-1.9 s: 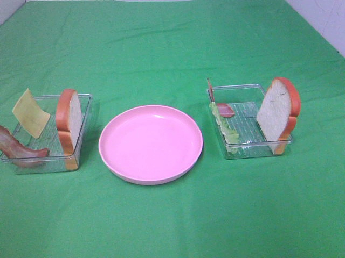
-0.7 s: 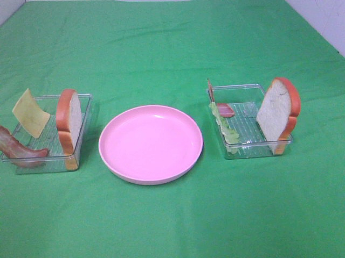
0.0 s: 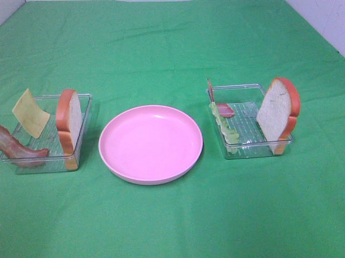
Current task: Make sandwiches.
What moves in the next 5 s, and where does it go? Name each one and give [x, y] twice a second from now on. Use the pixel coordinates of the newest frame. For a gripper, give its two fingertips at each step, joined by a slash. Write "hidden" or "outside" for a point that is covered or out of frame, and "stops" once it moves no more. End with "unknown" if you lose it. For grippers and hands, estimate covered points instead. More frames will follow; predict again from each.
white bread slice: [278, 115] [278, 115] [278, 115] [278, 115] [280, 116] [280, 92] [279, 60] [202, 81] [150, 118] [143, 125] [147, 126]
right gripper: outside [304, 68]/[344, 75] [282, 90]/[330, 98] [264, 100]/[309, 105] [278, 103]/[300, 100] [283, 79]/[299, 75] [284, 46]/[300, 41] [207, 67]/[221, 63] [154, 103]/[167, 101] [148, 112]/[162, 111] [144, 110]/[170, 116]

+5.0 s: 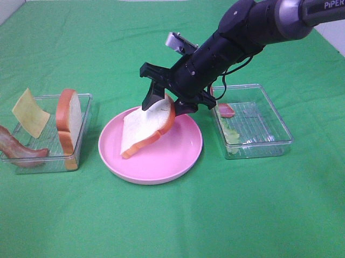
white bread slice: [147, 126] [153, 133] [157, 138] stops
lettuce leaf: [225, 127] [225, 127] [225, 127] [225, 127] [225, 127] [224, 124] [217, 107] [179, 97] [121, 110] [133, 128] [150, 132]
right gripper: [144, 110]/[170, 116] [169, 96]/[196, 99] [190, 92]/[221, 92] [203, 104]/[236, 101] [209, 115]/[233, 112] [213, 120]/[229, 117] [212, 102]/[220, 100] [179, 90]/[183, 89] [122, 104]/[125, 103] [138, 121]/[141, 120] [152, 122]/[168, 123]

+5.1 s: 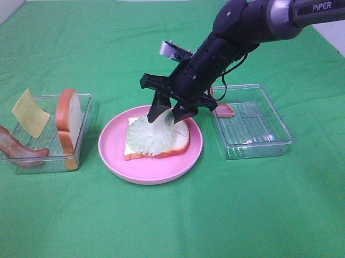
pink bacon strip: [219, 103] [219, 103] [219, 103] [219, 103] [219, 103] [219, 103] [220, 103] [220, 104] [215, 82] [196, 76] [133, 107]
right gripper: [150, 122]/[173, 123] [163, 108]/[204, 110] [187, 75]/[229, 68] [193, 74]/[232, 72] [193, 90]/[230, 90] [195, 94]/[225, 94] [202, 94]/[221, 94] [210, 95]/[217, 94] [212, 69]/[215, 68] [194, 62]/[197, 61] [130, 91]/[133, 90]

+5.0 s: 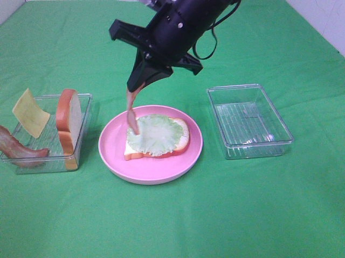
pink bacon strip: [133, 107] [132, 120] [143, 125] [147, 133] stops
right gripper: [130, 91]/[133, 90] [139, 108]/[142, 108] [155, 113]/[159, 113] [153, 117]/[188, 117] [206, 99]/[253, 98] [267, 88]/[318, 85] [288, 116]/[344, 113] outside outside outside outside

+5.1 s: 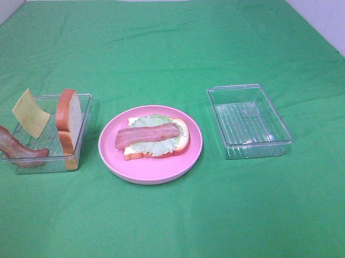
reddish-brown bacon strip: [19, 149] [19, 149] [19, 149] [19, 149] [19, 149] [19, 149] [19, 149] [19, 149] [12, 122] [40, 78] [116, 41]
left gripper: outside outside outside outside [0, 141]/[27, 140] [0, 145]/[15, 144] [0, 143]/[12, 142] [2, 144]/[5, 143] outside outside [127, 18]/[131, 16]

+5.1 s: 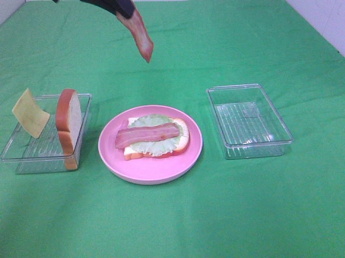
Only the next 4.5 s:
reddish-brown bacon strip: [136, 32] [183, 97] [178, 109] [169, 117] [161, 125] [157, 128] stops
left gripper: [127, 18]/[131, 16] [179, 88]/[183, 85] [169, 99]/[174, 97] [156, 107]/[160, 105] [142, 114]/[146, 113] [116, 96]/[159, 106] [98, 42]/[146, 49] [0, 39]/[51, 45] [2, 73]/[51, 76] [4, 107]/[52, 107]

